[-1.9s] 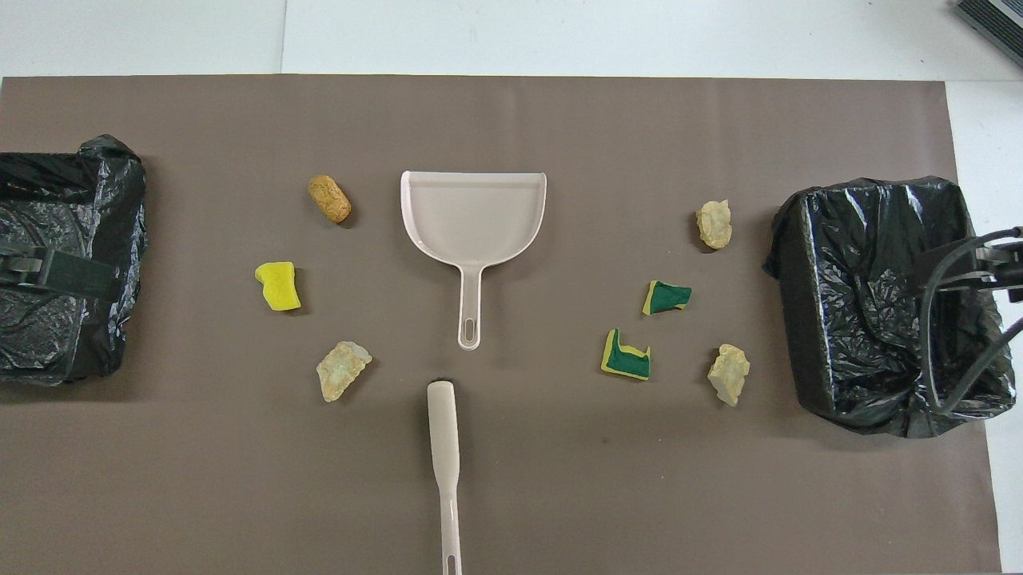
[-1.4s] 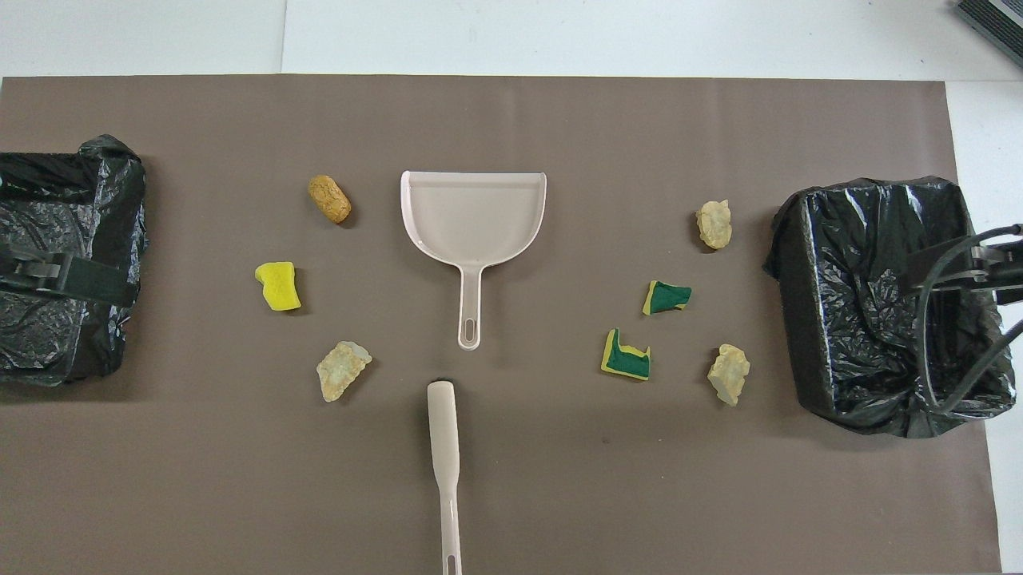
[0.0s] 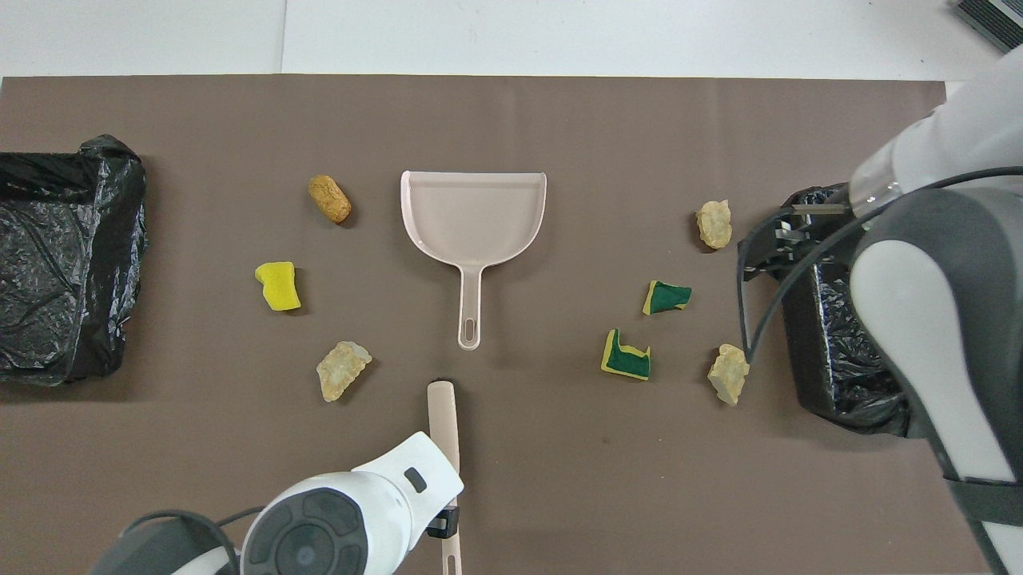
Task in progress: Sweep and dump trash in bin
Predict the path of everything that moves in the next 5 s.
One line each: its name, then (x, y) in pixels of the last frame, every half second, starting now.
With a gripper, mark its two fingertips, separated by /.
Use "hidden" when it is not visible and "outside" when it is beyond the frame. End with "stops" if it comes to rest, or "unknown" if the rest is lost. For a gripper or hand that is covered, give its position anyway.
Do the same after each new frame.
pale pink dustpan: (473, 232) (473, 232) (473, 232) (473, 232) (473, 232) (473, 232) (475, 232) (481, 232) (478, 234) (472, 243) (480, 264)
beige hand brush: (446, 473) (446, 473) (446, 473) (449, 470) (410, 437) (326, 388) (332, 404) (318, 343) (299, 303) (256, 241) (217, 267)
pale bread chunk: (342, 369) (342, 369) (342, 369) (342, 369) (342, 369) (342, 369) (338, 358) (318, 316) (317, 308) stops
robot's left gripper: (461, 521)/(392, 516) (481, 541)/(418, 542) (477, 521)/(430, 524) (464, 510)/(447, 511) (369, 417)/(351, 418) (324, 437)/(307, 433) (314, 461)/(300, 452) (299, 380)/(285, 373) (282, 308)/(267, 300) (227, 291)/(211, 286) (188, 310)/(171, 306)
robot's right gripper: (732, 264)/(661, 258) (610, 277)/(546, 266) (596, 277)/(533, 266) (595, 277)/(532, 266) (555, 284)/(493, 273) (509, 306)/(451, 302) (502, 303)/(457, 303) (494, 303)/(474, 303) (501, 307)/(480, 311) (542, 309)/(525, 323) (576, 296)/(567, 315)

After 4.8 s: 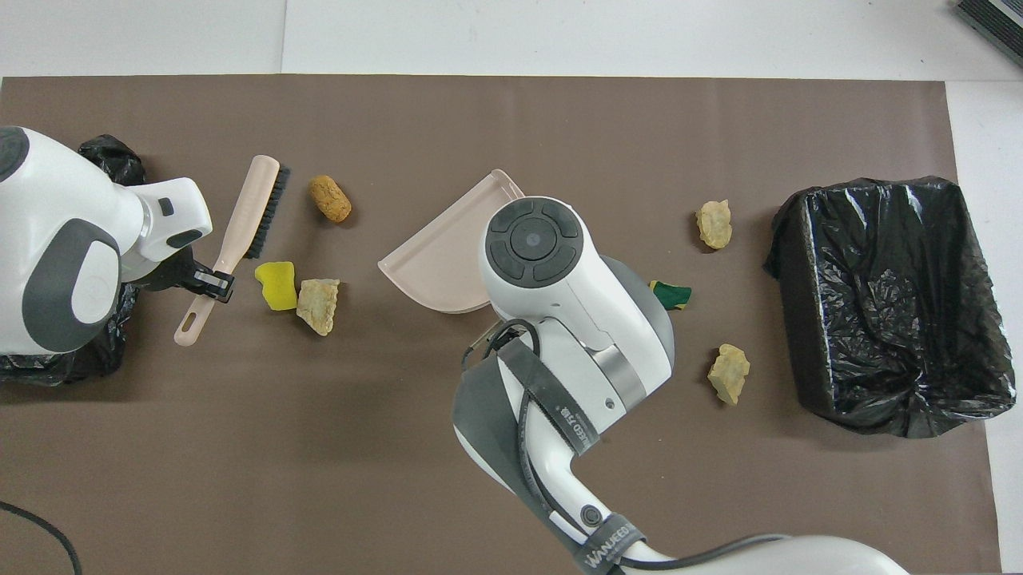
pale pink dustpan: (470, 251) (491, 284) (484, 297) (483, 301) (483, 301) (481, 291) stops
beige hand brush: (235, 244) (201, 304) (229, 335) (331, 359) (369, 363) (407, 327) (320, 247) (237, 199) (248, 226) (299, 276) (375, 312)
brown oval nugget: (329, 198) (329, 198) (329, 198) (329, 198) (329, 198) (329, 198) (329, 198) (329, 198) (336, 206) (375, 247) (420, 280)
yellow sponge piece: (278, 286) (279, 286) (281, 286) (372, 308) (411, 316) (468, 303) stops
pale bread chunk: (318, 305) (318, 305) (318, 305) (393, 337) (424, 345) (473, 334) stops
robot's left gripper: (189, 299)/(171, 295) (185, 358)/(168, 356) (247, 385)/(229, 384) (341, 400)/(324, 399) (416, 418)/(399, 415) (409, 369)/(392, 367) (315, 286)/(297, 284) (209, 233)/(194, 225) (224, 265)/(211, 256) (273, 322)/(261, 312) (371, 355)/(356, 349)

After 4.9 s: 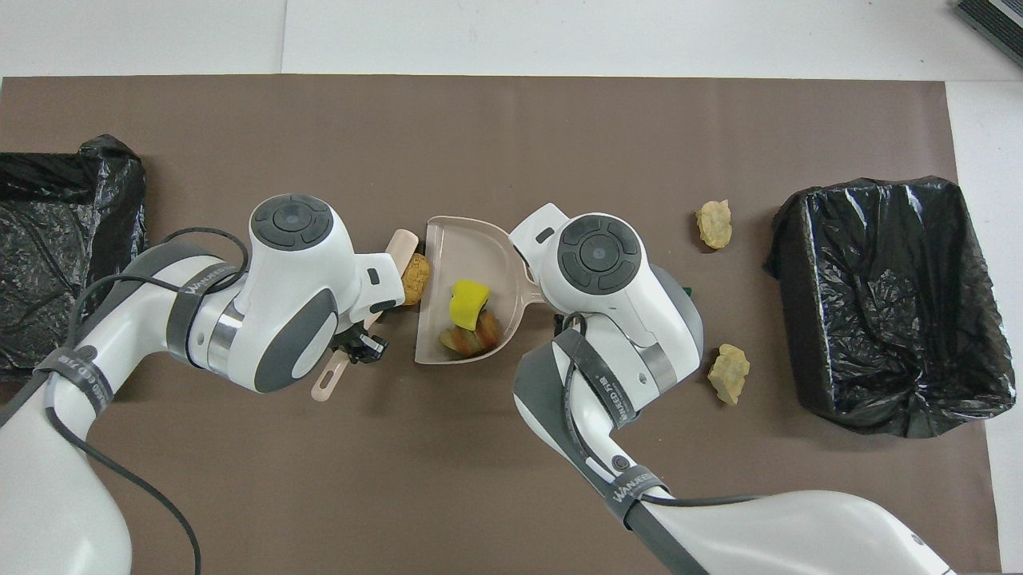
pale pink dustpan: (481, 291) (480, 284) (475, 270) (475, 262) (583, 245) (694, 225) (848, 257) (959, 290) (993, 304) (1006, 306) (1010, 305)
beige hand brush: (369, 311) (402, 315) (379, 324) (348, 346) (426, 472) (448, 496) stops
brown oval nugget: (414, 280) (447, 280) (442, 265) (443, 256) (548, 242) (656, 222) (805, 251) (908, 279) (907, 289) (845, 277) (830, 273)
yellow sponge piece: (468, 303) (475, 296) (469, 281) (471, 272) (583, 255) (695, 236) (848, 263) (955, 290) (960, 296) (894, 294) (876, 294)
pale bread chunk: (473, 334) (467, 331) (459, 316) (460, 307) (572, 296) (681, 280) (832, 308) (936, 334) (936, 337) (873, 345) (857, 347)
robot's left gripper: (356, 353)/(341, 347) (404, 356)/(388, 353) (368, 364)/(350, 362) (365, 438)/(346, 439) (441, 523)/(423, 525) (465, 547)/(448, 549) (480, 546)/(447, 550) (497, 485)/(433, 486) (392, 375)/(316, 370) (223, 321)/(133, 309) (155, 300)/(62, 285)
robot's right gripper: (564, 284)/(562, 304) (561, 285)/(558, 305) (553, 269)/(550, 289) (584, 261)/(581, 281) (687, 236)/(686, 258) (803, 215)/(803, 238) (966, 231)/(968, 255) outside outside outside outside

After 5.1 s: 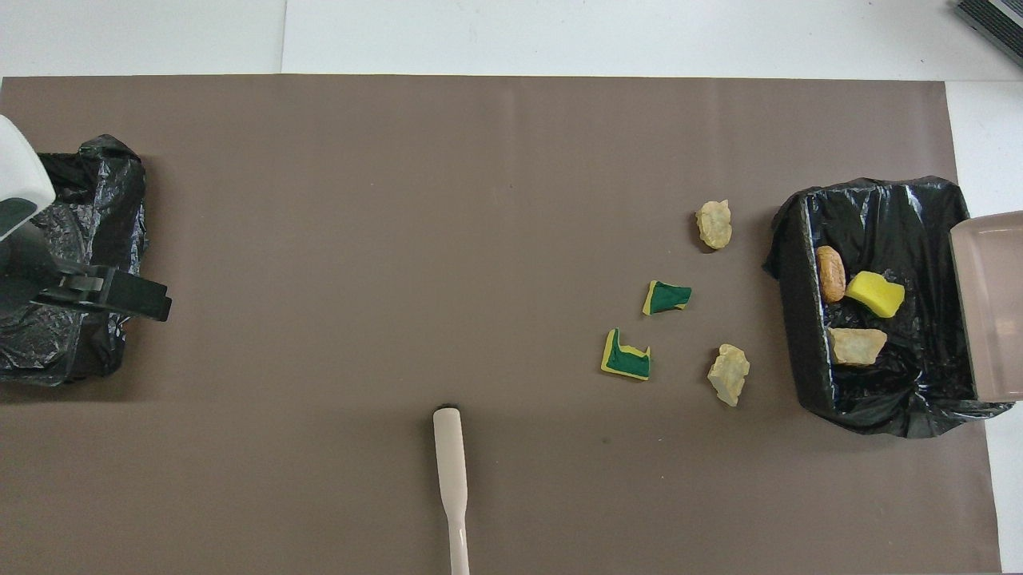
pale pink dustpan: (1010, 305) (870, 254) (662, 221) (550, 205) (484, 224) stops
robot's left gripper: (155, 298)/(62, 282) (150, 296)/(56, 280) (148, 295)/(53, 279) (138, 293)/(43, 279) (146, 294)/(52, 279) (126, 292)/(31, 279) (133, 275)/(37, 261) (284, 240)/(202, 229) (434, 252)/(367, 244) (493, 272)/(431, 269) (498, 266)/(440, 265)
robot's right gripper: outside (951, 264)/(942, 288) (743, 266)/(728, 282) (598, 272)/(579, 281) (507, 299)/(487, 301) (504, 293)/(469, 294) (512, 301)/(448, 298) (510, 404)/(446, 405) (493, 491)/(430, 493) (494, 528)/(433, 531) (488, 551)/(432, 554)

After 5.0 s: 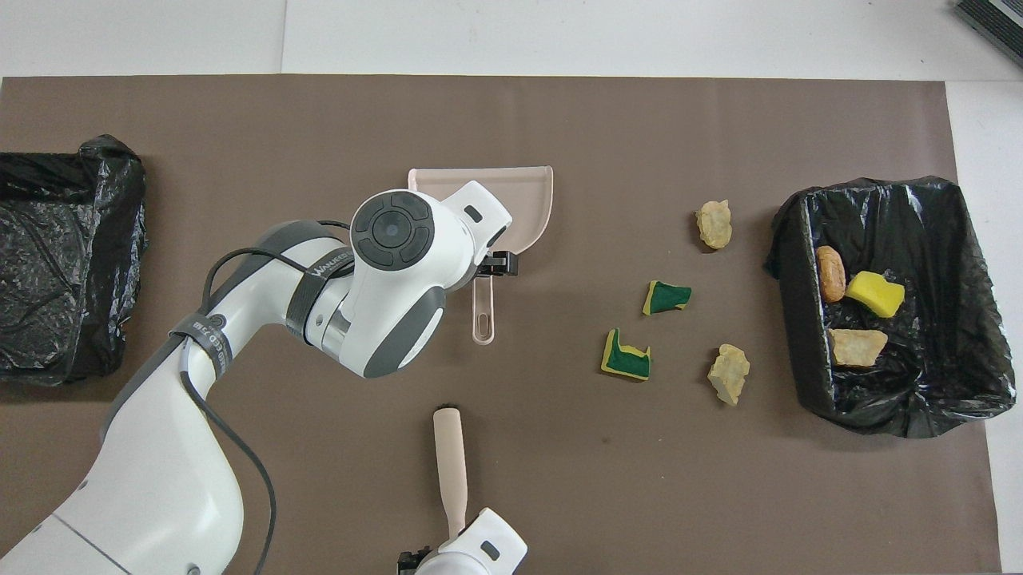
pale pink dustpan: (481, 227) (481, 227) (482, 218) (472, 221) (470, 223) (474, 222) (475, 223) (478, 229) (481, 236) (479, 238) (468, 253)
beige hand brush: (452, 497) (452, 497) (478, 484) (517, 461) (601, 410) (697, 371) (744, 364) (774, 381) (791, 403) (756, 390) (698, 351)
irregular pale bread piece: (729, 374) (729, 374) (729, 374) (729, 374) (729, 374) (729, 374) (729, 374) (729, 374) (729, 374) (711, 367) (665, 350)
robot's left gripper: (498, 266)/(440, 265) (494, 263)/(450, 262) (479, 259)/(459, 258) (429, 277)/(427, 276) (449, 280)/(421, 267) (468, 291)/(426, 271) (459, 288)/(418, 264) (447, 288)/(406, 249) (444, 292)/(411, 245) (435, 283)/(420, 262) (392, 284)/(387, 265)
robot's right gripper: (489, 550)/(432, 554) (478, 552)/(443, 553) (468, 545)/(451, 546) (522, 510)/(505, 510) (613, 457)/(595, 458) (717, 413)/(699, 415) (799, 412)/(782, 416) (816, 437)/(798, 440) (799, 452)/(781, 452) (729, 433)/(712, 431) (686, 396)/(670, 391)

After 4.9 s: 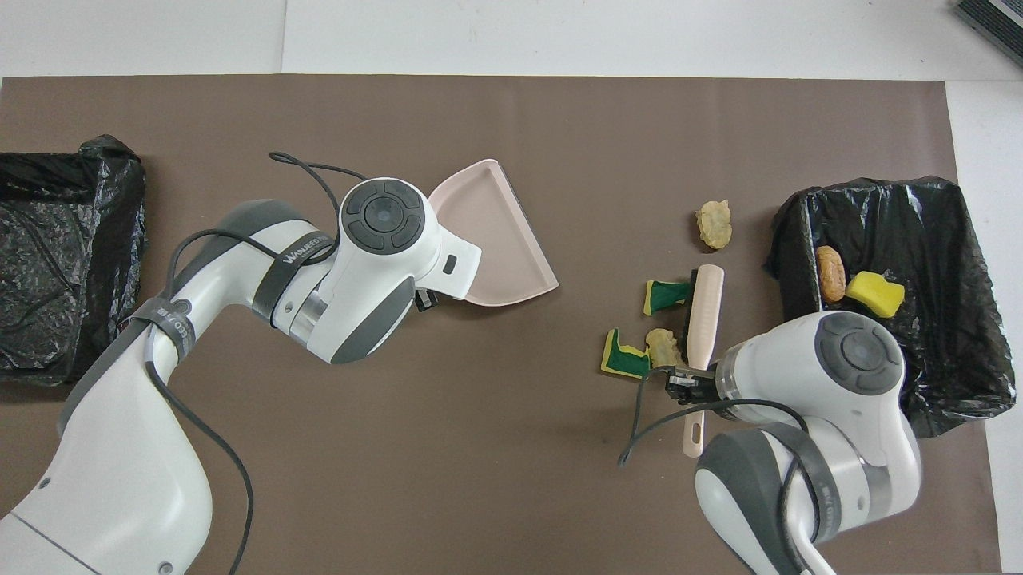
pale pink dustpan: (475, 243) (435, 303) (435, 327) (444, 338) (444, 346) (442, 356) stops
beige hand brush: (700, 356) (689, 329) (715, 310) (756, 237) (724, 261) (696, 304) (718, 318) (716, 343) (661, 358) (597, 368) (507, 393)
small green-yellow sponge piece: (665, 295) (657, 291) (657, 291) (657, 291) (657, 291) (626, 316) (612, 321) (607, 323) (582, 331) (534, 341) (443, 350)
large green-yellow sponge piece: (625, 358) (623, 358) (623, 358) (623, 358) (623, 358) (622, 359) (620, 362) (619, 363) (588, 375) (549, 396) (505, 406)
rounded pale bread piece: (714, 224) (714, 224) (714, 224) (714, 224) (695, 247) (655, 286) (645, 289) (641, 291) (609, 295) (559, 304) (468, 324)
irregular pale bread piece: (665, 351) (668, 343) (673, 342) (673, 342) (678, 340) (678, 340) (678, 340) (676, 341) (629, 346) (566, 355) (475, 377)
robot's left gripper: (405, 279)/(399, 261) (362, 317)/(360, 297) (364, 348)/(364, 327) (369, 360)/(366, 339) (368, 373)/(365, 353) (361, 386)/(358, 366) stops
robot's right gripper: (693, 398)/(676, 394) (689, 377)/(670, 373) (766, 321)/(747, 323) (774, 267)/(757, 272) (744, 294)/(729, 300) (699, 343)/(683, 346) (743, 361)/(726, 363) (733, 397)/(717, 399) (653, 399)/(637, 402) (543, 433)/(527, 434) (525, 438)/(509, 439)

